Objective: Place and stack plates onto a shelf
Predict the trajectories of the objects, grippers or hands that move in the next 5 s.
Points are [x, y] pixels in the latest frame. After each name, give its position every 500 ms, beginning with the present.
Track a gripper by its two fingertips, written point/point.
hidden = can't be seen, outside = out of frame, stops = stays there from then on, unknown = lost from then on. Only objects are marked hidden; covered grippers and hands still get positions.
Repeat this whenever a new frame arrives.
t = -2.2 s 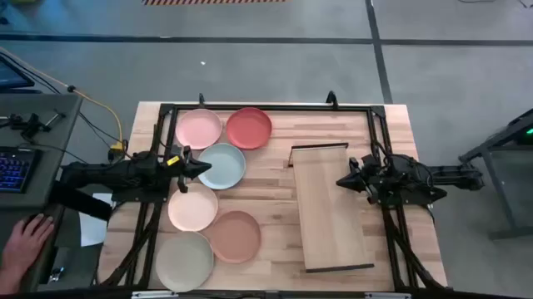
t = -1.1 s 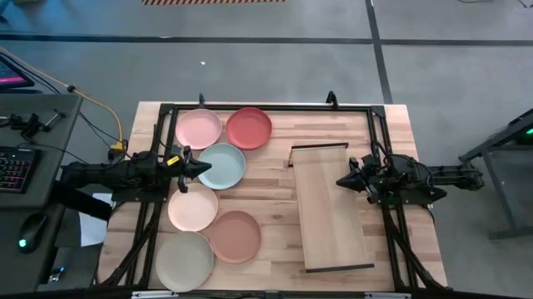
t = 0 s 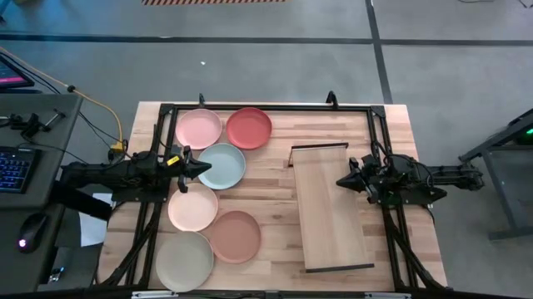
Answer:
robot's left gripper: [212, 167]/[212, 167] [212, 167]/[212, 167] [212, 167]/[212, 167] [212, 167]/[212, 167] [211, 165]/[211, 165] [189, 128]/[189, 128] [199, 125]/[204, 127] [187, 147]/[193, 152] [192, 144]/[194, 151] [191, 144]/[191, 151] [196, 144]/[197, 151]
robot's right gripper: [337, 184]/[337, 184] [337, 184]/[337, 184] [362, 148]/[362, 148] [340, 144]/[340, 144] [314, 148]/[314, 148] [306, 139]/[306, 139] [307, 132]/[307, 132] [306, 136]/[306, 136] stops

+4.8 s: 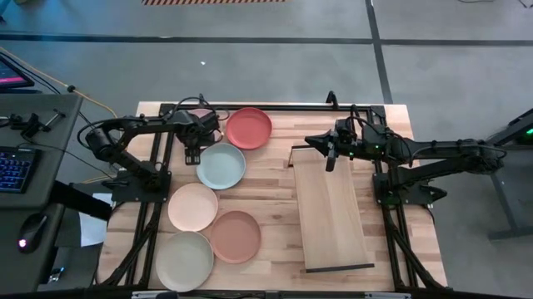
pink plate: [199, 129] [202, 127] [201, 122] [198, 109] [225, 112] [286, 141] [323, 169] stops
robot's left gripper: [193, 144]/[193, 151] [193, 143]/[193, 149] [191, 141]/[191, 141] [193, 128]/[193, 128] [222, 128]/[222, 128] [273, 158]/[273, 158] [297, 184]/[297, 184] [298, 184]/[298, 184] [299, 177]/[297, 178] [300, 178]/[296, 183] [280, 161]/[281, 166]
robot's right gripper: [305, 139]/[305, 139] [305, 139]/[305, 139] [305, 139]/[305, 139] [305, 140]/[305, 140] [319, 120]/[319, 120] [332, 115]/[332, 115] [355, 106]/[355, 106] [354, 110]/[354, 110] [345, 114]/[345, 114] [345, 114]/[345, 114] [344, 143]/[344, 143]

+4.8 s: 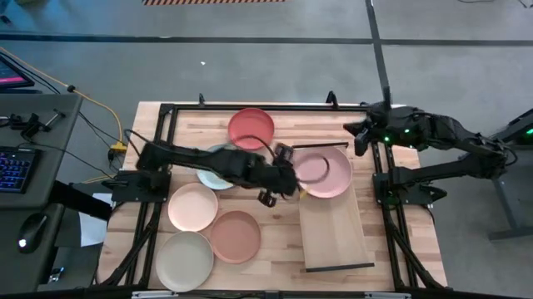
robot's left gripper: [289, 167]/[287, 174] [274, 168]/[274, 169] [259, 165]/[259, 165] [259, 167]/[259, 167] [258, 164]/[258, 164] [258, 164]/[258, 164] [258, 165]/[258, 165] [258, 164]/[258, 164] [242, 167]/[242, 167] [242, 161]/[242, 161] [245, 153]/[245, 153]
robot's right gripper: [344, 128]/[344, 128] [336, 160]/[336, 160] [326, 183]/[326, 183] [334, 174]/[334, 174] [320, 190]/[320, 190] [324, 192]/[324, 192] [329, 195]/[329, 195] [330, 197]/[330, 197] [330, 164]/[330, 164] [321, 163]/[321, 163] [320, 164]/[320, 164]

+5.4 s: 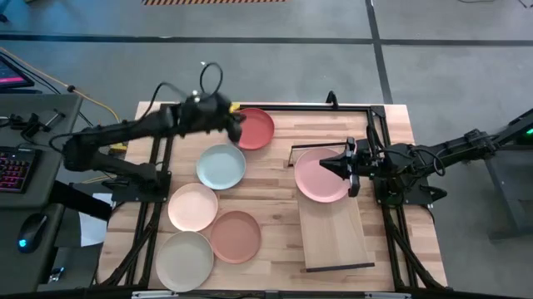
red plate: [251, 129] [251, 129] [251, 129] [252, 129] [252, 121] [250, 112] [260, 124] [285, 142] [309, 160] [325, 173] [326, 178]
robot's left gripper: [244, 115]/[245, 116] [224, 126]/[232, 129] [225, 130]/[234, 131] [226, 136]/[233, 136] [231, 125]/[231, 125] [223, 106]/[223, 106] [240, 125]/[240, 125] [285, 149]/[285, 149] [299, 157]/[300, 158] [299, 154]/[302, 156] [304, 159]/[309, 163]
robot's right gripper: [320, 163]/[320, 163] [320, 163]/[320, 163] [317, 163]/[317, 163] [316, 164]/[316, 164] [316, 163]/[316, 163] [316, 162]/[316, 162] [324, 148]/[324, 148] [338, 135]/[338, 135] stops

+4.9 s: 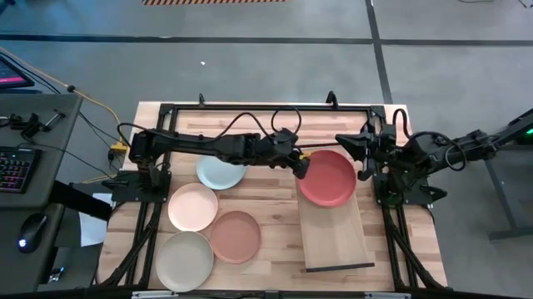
robot's left gripper: [304, 157]/[309, 160] [295, 152]/[298, 160] [266, 159]/[268, 167] [254, 158]/[256, 166] [254, 157]/[256, 165] [254, 157]/[256, 165] [235, 148]/[235, 156] [236, 151]/[236, 159] [238, 150]/[239, 158] [199, 141]/[206, 142] [198, 164]/[205, 163]
robot's right gripper: [337, 137]/[337, 137] [334, 142]/[334, 142] [324, 168]/[324, 168] [325, 225]/[325, 225] [334, 212]/[334, 212] [331, 209]/[331, 209] [315, 189]/[315, 189] [331, 170]/[331, 170] [329, 167]/[329, 167] stops

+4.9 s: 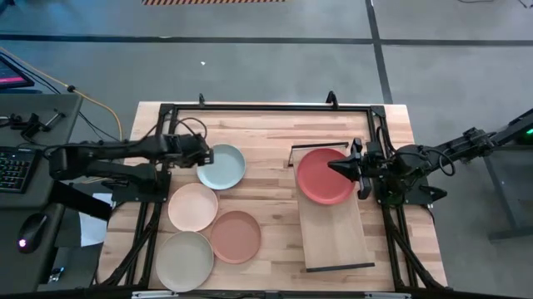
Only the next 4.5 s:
light blue plate: [221, 166] [217, 164] [217, 164] [218, 164] [223, 162] [228, 149] [244, 140] [267, 138] [318, 166] [329, 176]
robot's left gripper: [197, 163]/[204, 162] [199, 165]/[206, 164] [188, 157]/[195, 155] [190, 163]/[197, 163] [199, 163]/[203, 162] [202, 154]/[202, 154] [212, 123]/[212, 123] [246, 131]/[246, 131] [294, 149]/[294, 149] [307, 157]/[307, 157]
robot's right gripper: [329, 164]/[329, 164] [329, 164]/[329, 164] [328, 163]/[328, 163] [328, 163]/[328, 163] [328, 163]/[328, 163] [328, 163]/[328, 163] [328, 160]/[328, 160] [343, 142]/[343, 142] stops

